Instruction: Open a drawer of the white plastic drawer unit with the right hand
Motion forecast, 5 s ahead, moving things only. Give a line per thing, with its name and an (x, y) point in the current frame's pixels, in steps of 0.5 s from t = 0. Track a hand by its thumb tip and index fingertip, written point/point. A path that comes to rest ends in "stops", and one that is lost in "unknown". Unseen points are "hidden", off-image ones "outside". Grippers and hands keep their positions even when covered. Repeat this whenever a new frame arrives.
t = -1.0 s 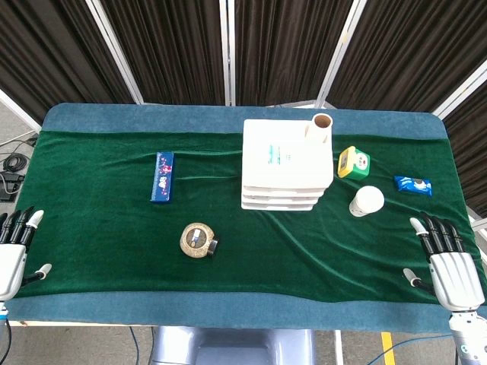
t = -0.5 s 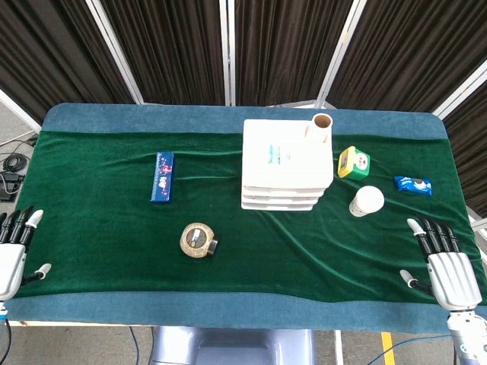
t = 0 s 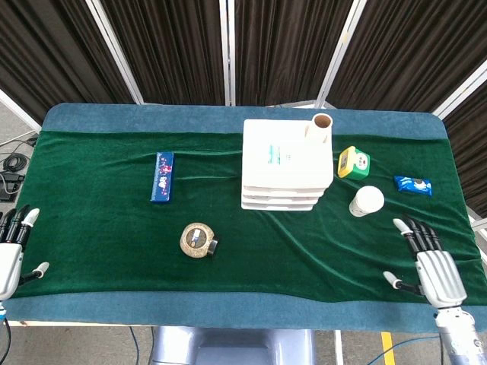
translucent plastic drawer: (285, 169) (285, 169) (285, 169) (285, 169) (285, 169) (285, 169) (285, 169) (284, 170) (284, 172) (283, 179) (285, 176)
left robot hand: (47, 264)/(37, 210) (46, 262)/(33, 208) (45, 261)/(31, 207) (44, 260)/(30, 206) (43, 260)/(29, 205) (43, 260)/(28, 205) (43, 260)/(28, 205) (43, 262)/(29, 206) (44, 262)/(30, 207) stops
right robot hand: (385, 273)/(395, 220) (331, 253)/(340, 207) (299, 237)/(300, 205) (278, 234)/(278, 205) (268, 229)/(267, 201) (270, 222)/(270, 195) (275, 217)/(277, 192) (272, 218)/(271, 193) (273, 221)/(271, 198) (274, 229)/(272, 207) (285, 227)/(280, 208)

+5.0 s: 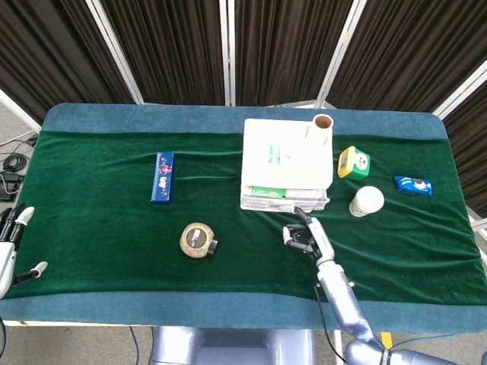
translucent plastic drawer: (285, 176) (285, 178) (285, 178) (285, 178) (285, 178) (285, 178) (283, 185) (284, 202) (285, 208) stops
right robot hand: (285, 227)/(280, 208) (311, 242)/(314, 209) (327, 242)/(326, 206) (328, 233)/(323, 200) (315, 225)/(309, 198) (313, 218)/(307, 196) (309, 217)/(305, 205) (312, 230)/(306, 220) (312, 237)/(303, 215) (327, 238)/(315, 201) (350, 242)/(344, 207)

